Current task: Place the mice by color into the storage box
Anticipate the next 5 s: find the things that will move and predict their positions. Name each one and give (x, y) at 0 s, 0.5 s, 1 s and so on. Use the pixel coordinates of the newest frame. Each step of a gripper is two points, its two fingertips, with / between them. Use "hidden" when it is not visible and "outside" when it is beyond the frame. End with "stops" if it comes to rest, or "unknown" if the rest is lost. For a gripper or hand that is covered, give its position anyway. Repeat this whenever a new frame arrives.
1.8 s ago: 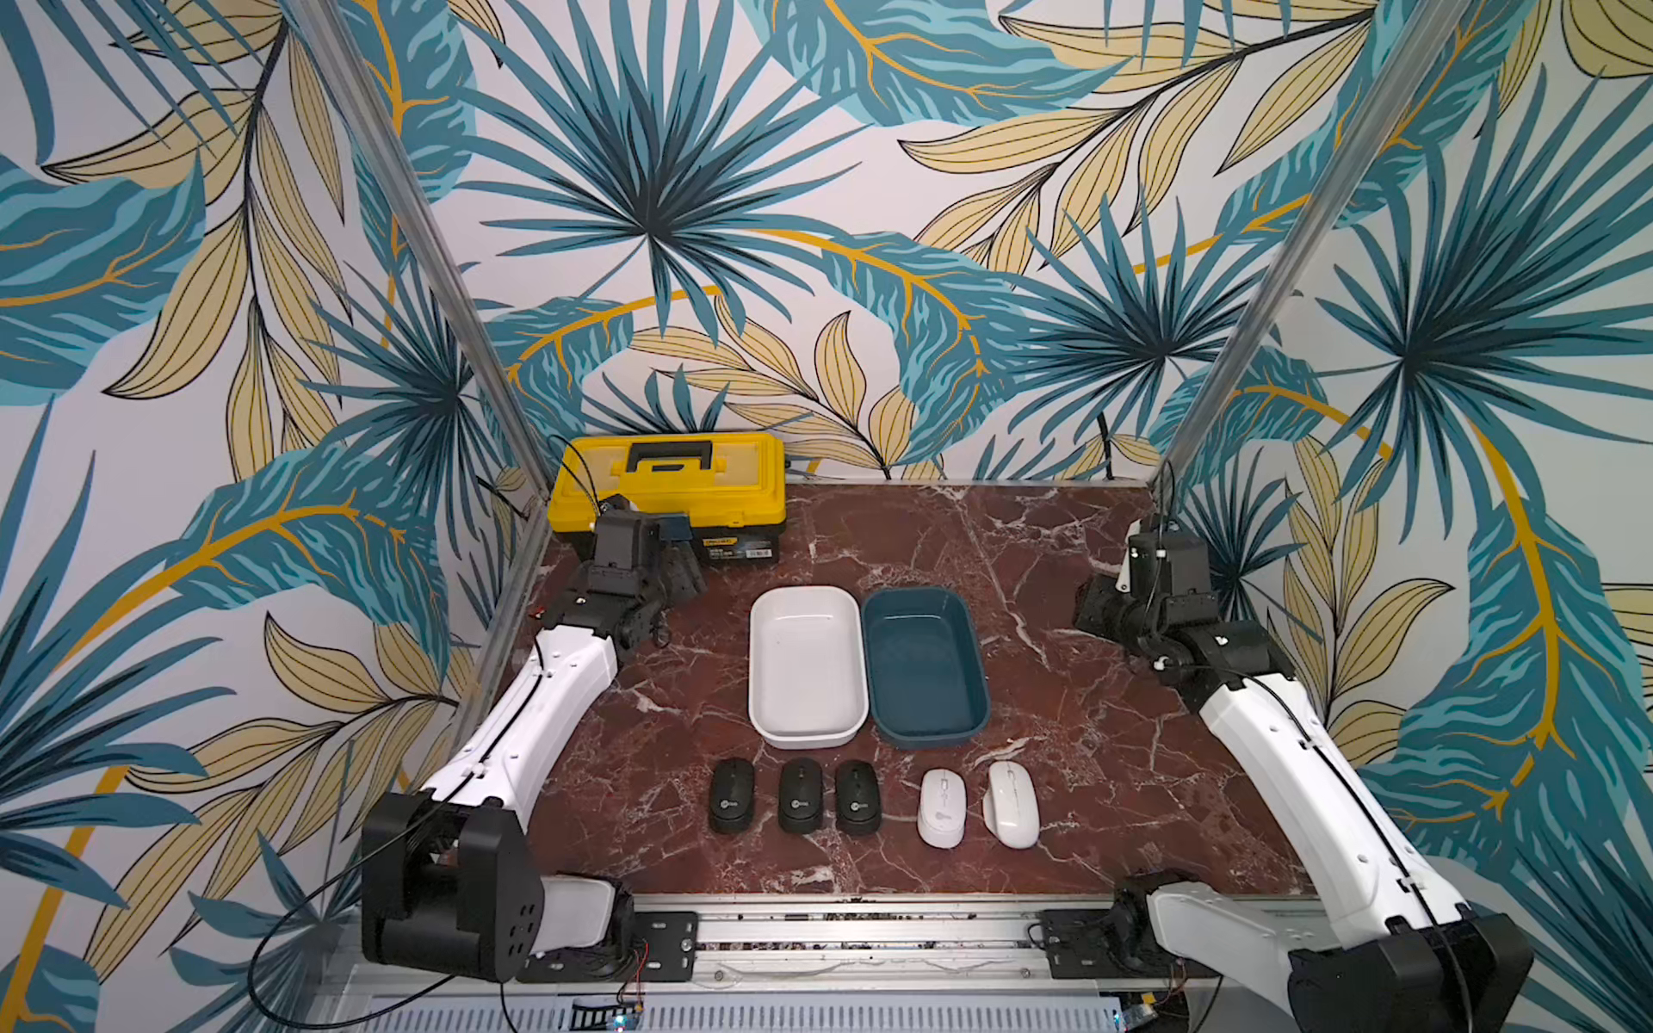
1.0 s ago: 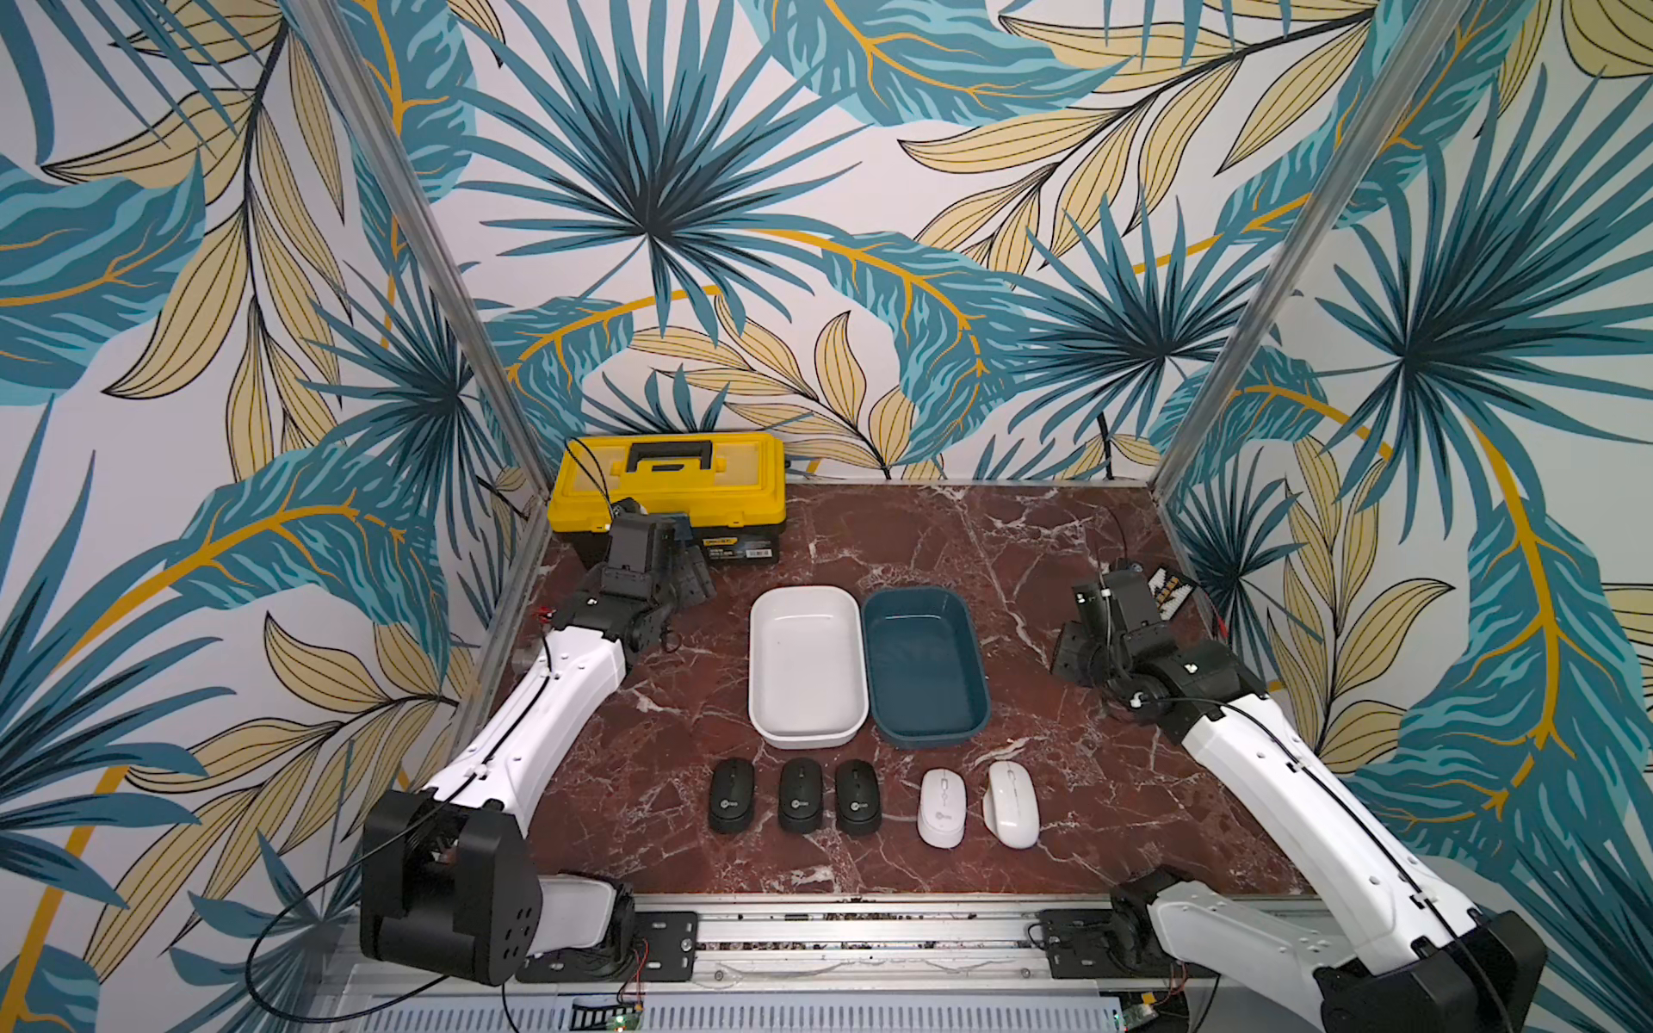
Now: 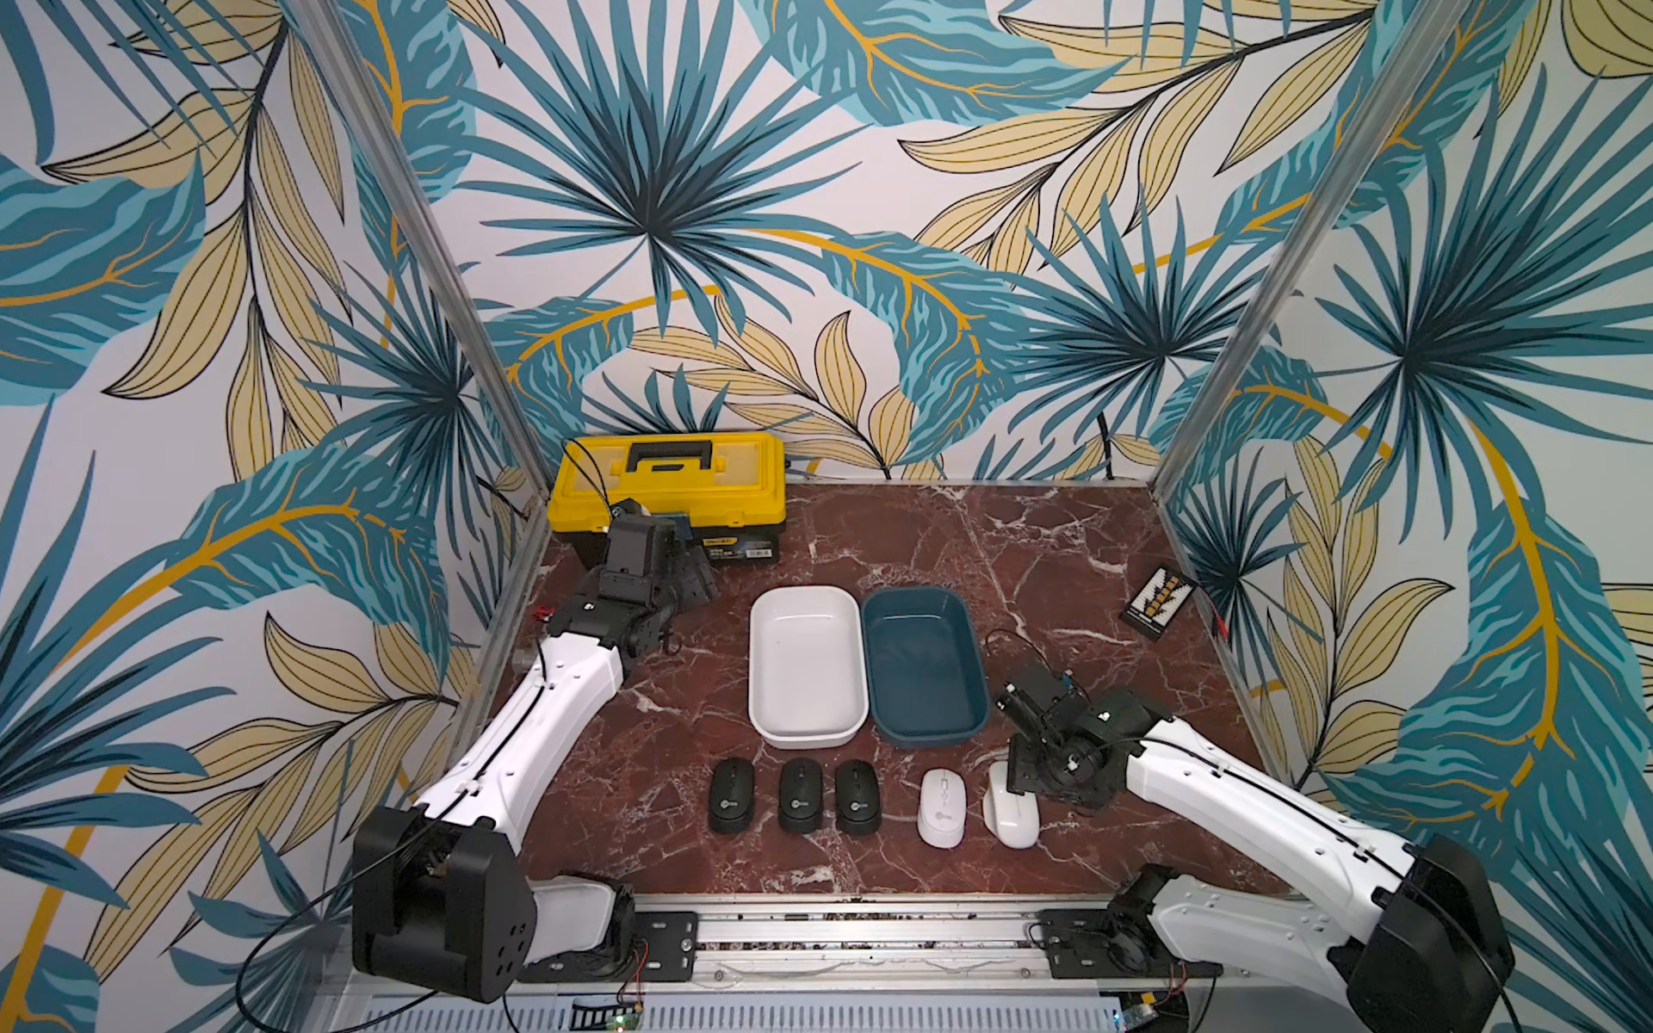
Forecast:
white mouse: (1012, 803) (1012, 803) (1012, 803) (1012, 803) (1017, 796) (1017, 769) (991, 670) (932, 617) (924, 635) stops
robot's right gripper: (1018, 777)/(1068, 786) (997, 794)/(1050, 804) (988, 800)/(1042, 809) (986, 804)/(1037, 813) (990, 806)/(1031, 813) (1004, 769)/(1048, 777) (963, 662)/(1006, 662) (913, 613)/(951, 608) (903, 636)/(939, 632) stops

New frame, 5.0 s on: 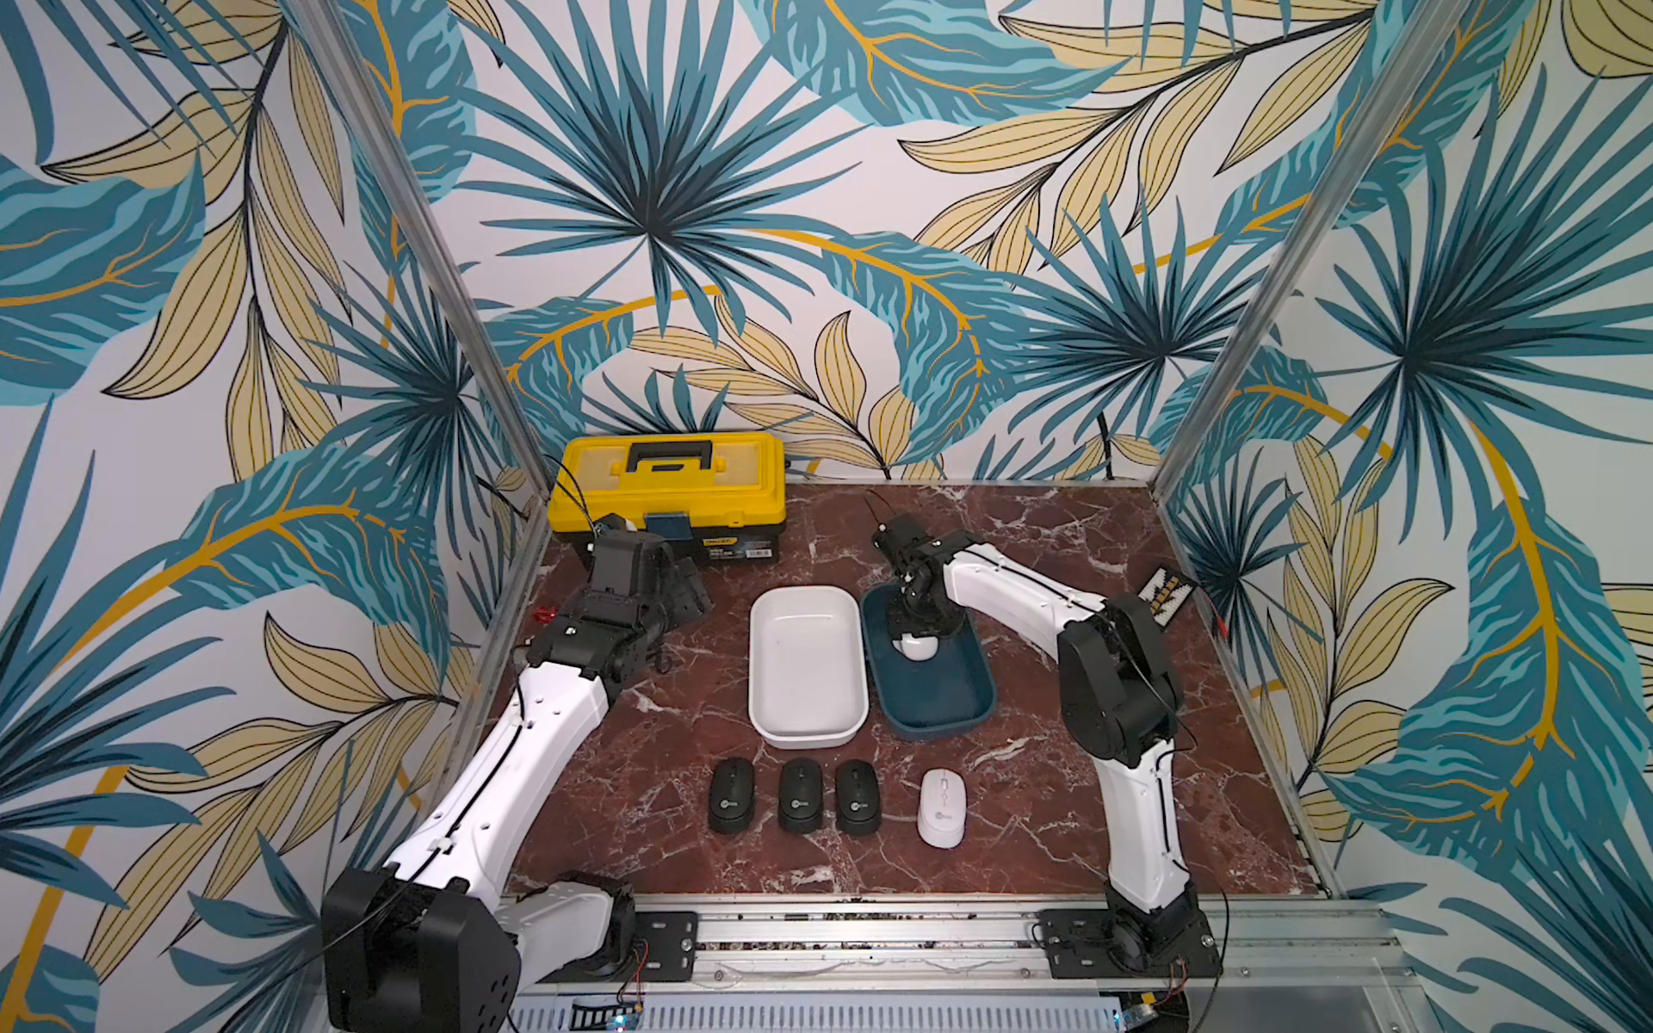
white mouse: (943, 806) (943, 806) (943, 806) (943, 806) (943, 806) (943, 806) (936, 806) (941, 806) (925, 733) (920, 691) (912, 672)
robot's right gripper: (898, 632)/(934, 629) (900, 632)/(938, 629) (924, 668)/(974, 671) (915, 774)/(968, 782) (905, 786)/(961, 797) (912, 797)/(969, 808) (911, 797)/(960, 807) (918, 800)/(958, 807) (902, 721)/(944, 722) (907, 659)/(946, 657) (891, 664)/(927, 661)

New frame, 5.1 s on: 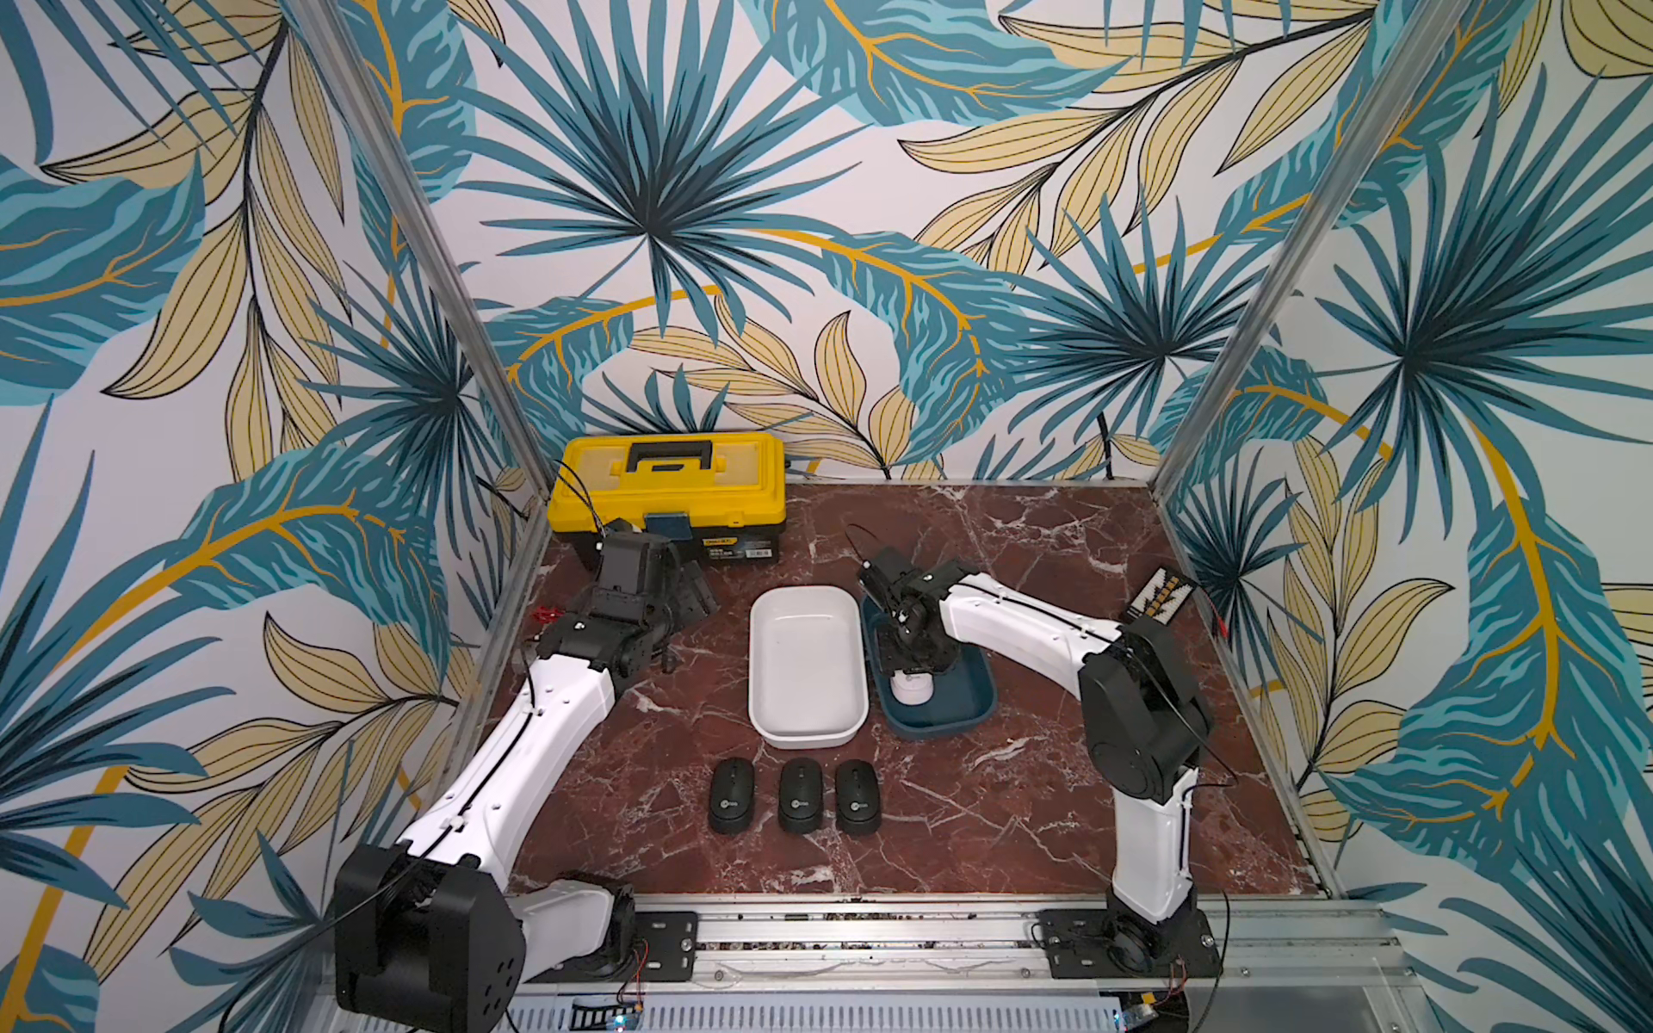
black mouse: (858, 795) (858, 795) (858, 795) (858, 795) (858, 795) (858, 795) (858, 795) (861, 794) (865, 774) (828, 688) (817, 658)
robot's right gripper: (890, 667)/(926, 664) (881, 656)/(925, 654) (873, 669)/(924, 665) (846, 782)/(898, 769) (835, 802)/(885, 791) (834, 810)/(883, 800) (838, 810)/(878, 801) (842, 806)/(882, 797) (843, 784)/(884, 773) (807, 693)/(847, 679) (792, 650)/(828, 639)

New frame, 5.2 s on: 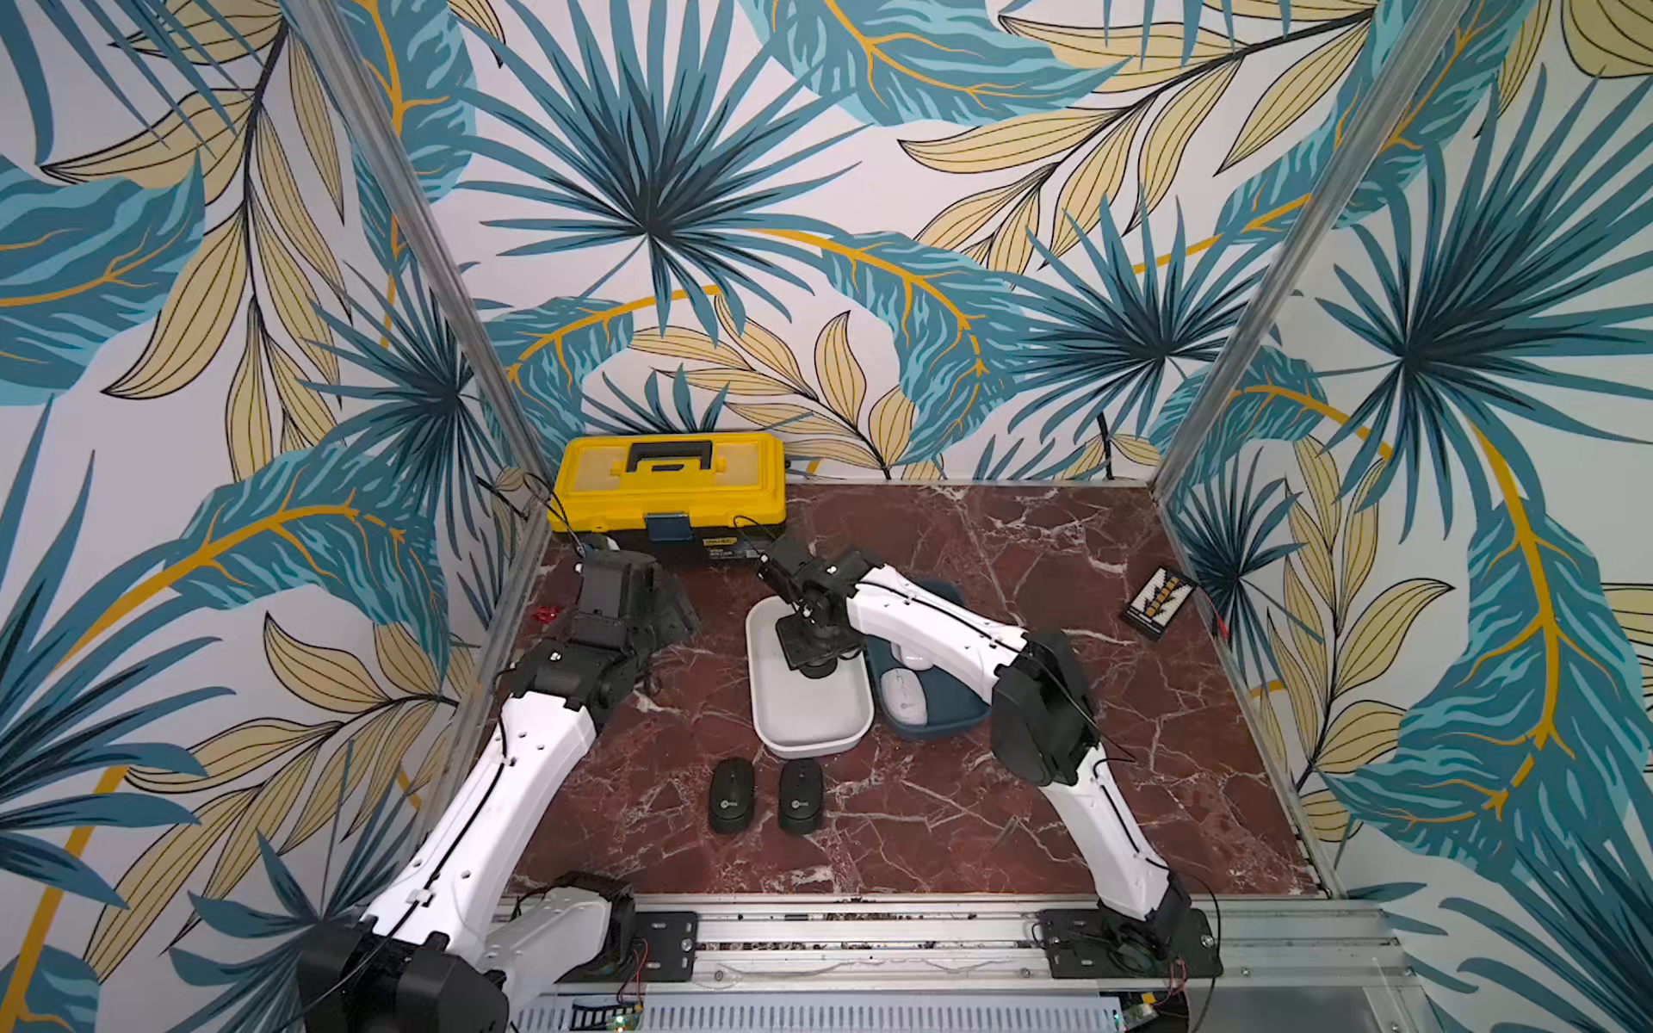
robot's right gripper: (794, 656)/(829, 644) (792, 663)/(826, 651) (792, 661)/(831, 647) (802, 650)/(845, 637) (813, 716)/(864, 703) (793, 779)/(835, 768) (781, 789)/(820, 777) (773, 768)/(811, 757) (788, 776)/(832, 767) (784, 783)/(834, 778) (777, 786)/(828, 781)

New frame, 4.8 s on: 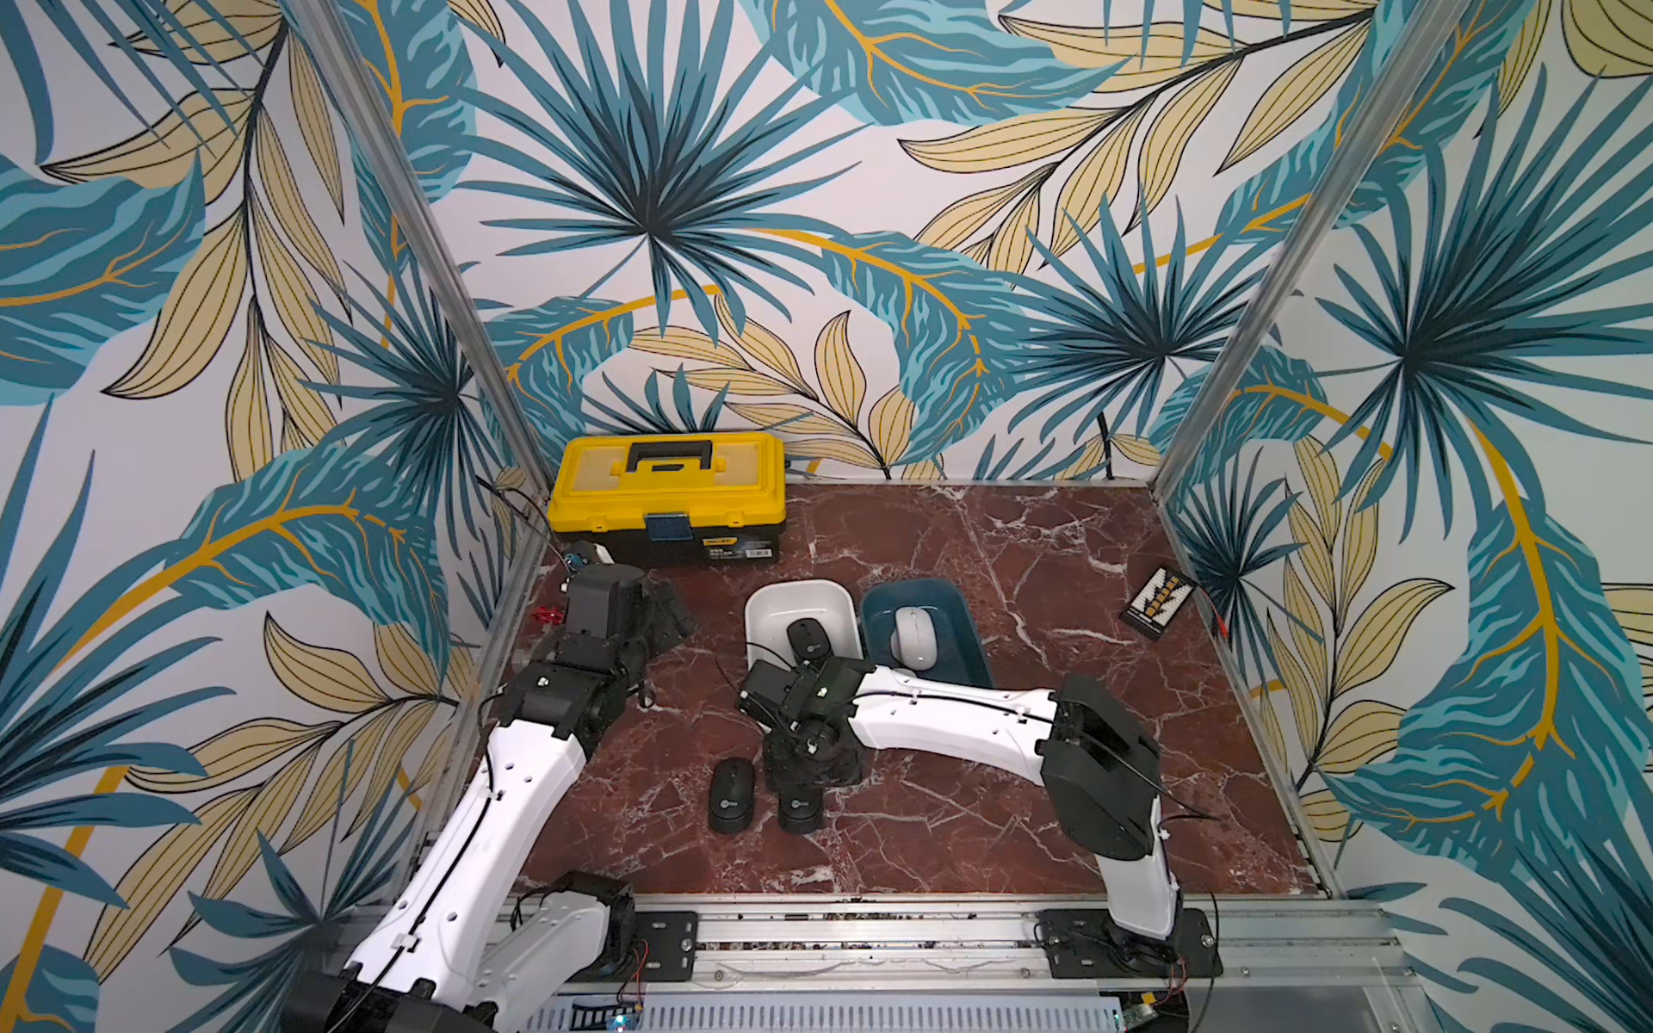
black mouse: (801, 795) (801, 795) (801, 795) (801, 795) (803, 797) (814, 796) (806, 740) (811, 664) (803, 669) (793, 682) (788, 683)
robot's right gripper: (777, 781)/(827, 777) (776, 792)/(828, 787) (779, 798)/(830, 793) (777, 799)/(827, 793) (781, 801)/(822, 795) (789, 800)/(831, 789) (775, 752)/(818, 738) (788, 662)/(828, 651) (783, 671)/(820, 660) (775, 688)/(811, 677) (761, 673)/(802, 661)

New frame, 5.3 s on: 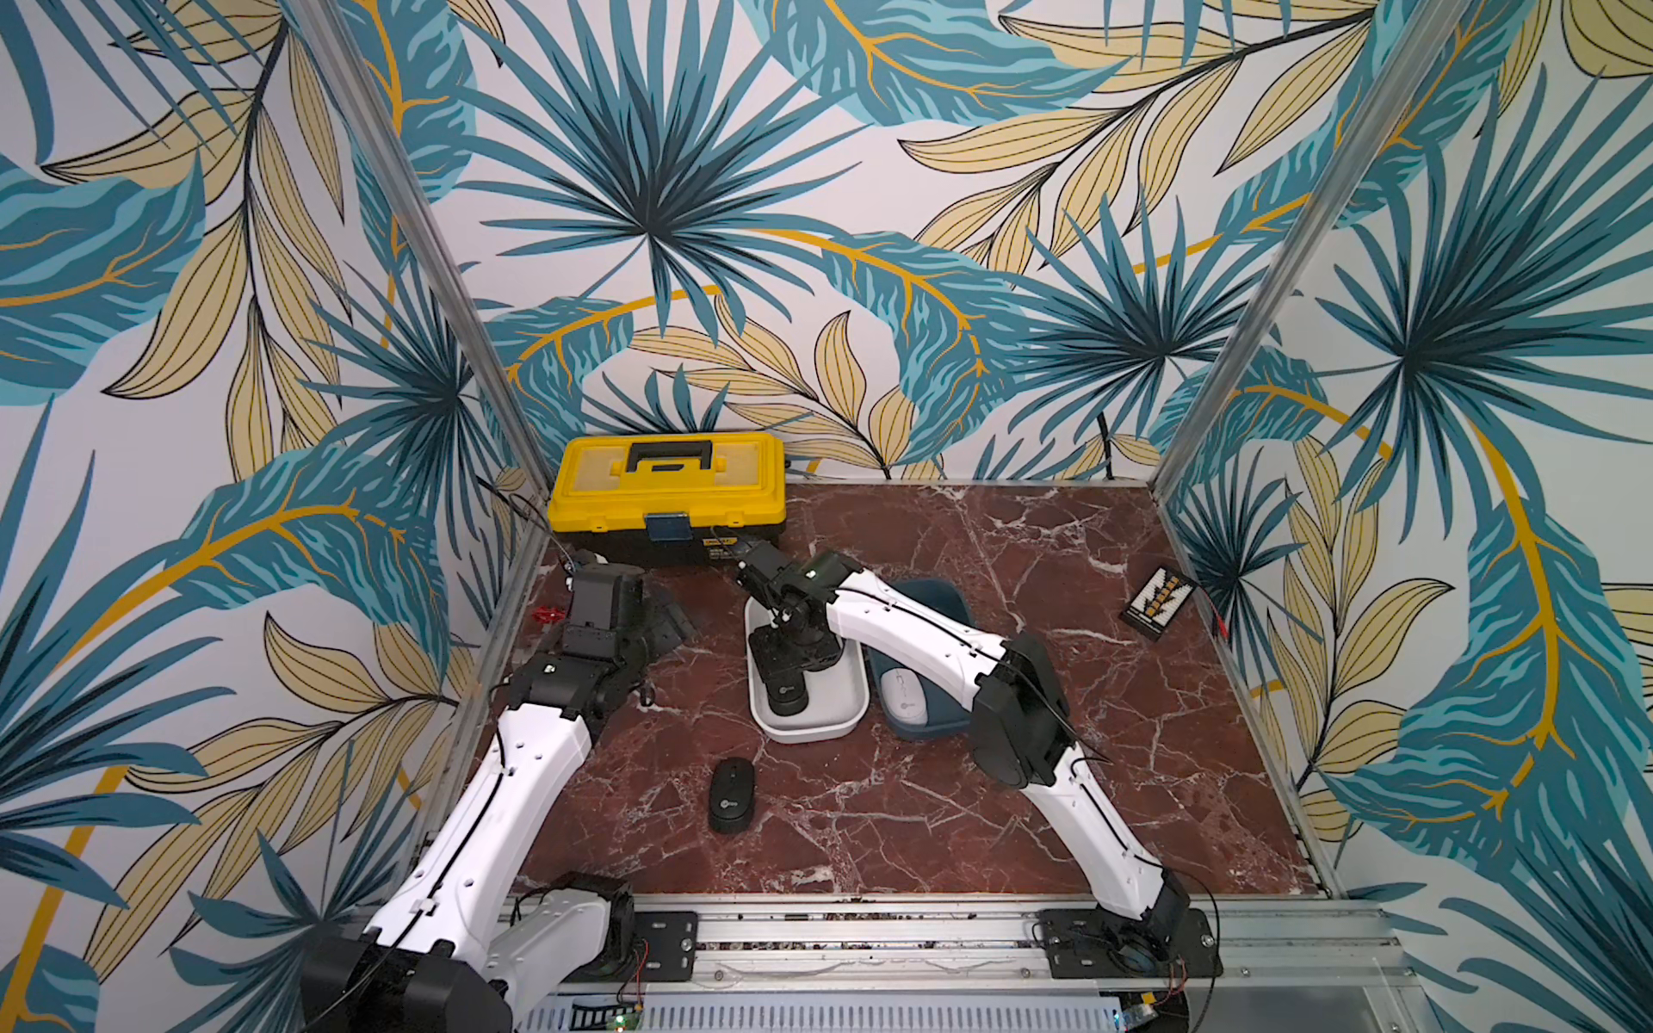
black mouse: (731, 795) (731, 795) (731, 795) (731, 795) (731, 795) (731, 795) (732, 795) (736, 795) (735, 787) (754, 735) (785, 684)
robot's left gripper: (623, 637)/(676, 605) (592, 633)/(647, 594) (558, 659)/(619, 615) (542, 671)/(605, 624) (540, 674)/(602, 626) (540, 674)/(602, 626) (541, 672)/(603, 624) (542, 672)/(604, 623) (544, 669)/(606, 621) (550, 666)/(611, 618) (571, 649)/(629, 604)
robot's right gripper: (765, 673)/(806, 661) (731, 700)/(784, 691) (692, 801)/(748, 792) (688, 815)/(743, 806) (700, 800)/(754, 791) (710, 798)/(762, 790) (708, 800)/(760, 791) (713, 798)/(755, 790) (710, 790)/(752, 779) (721, 748)/(765, 735) (778, 661)/(818, 652)

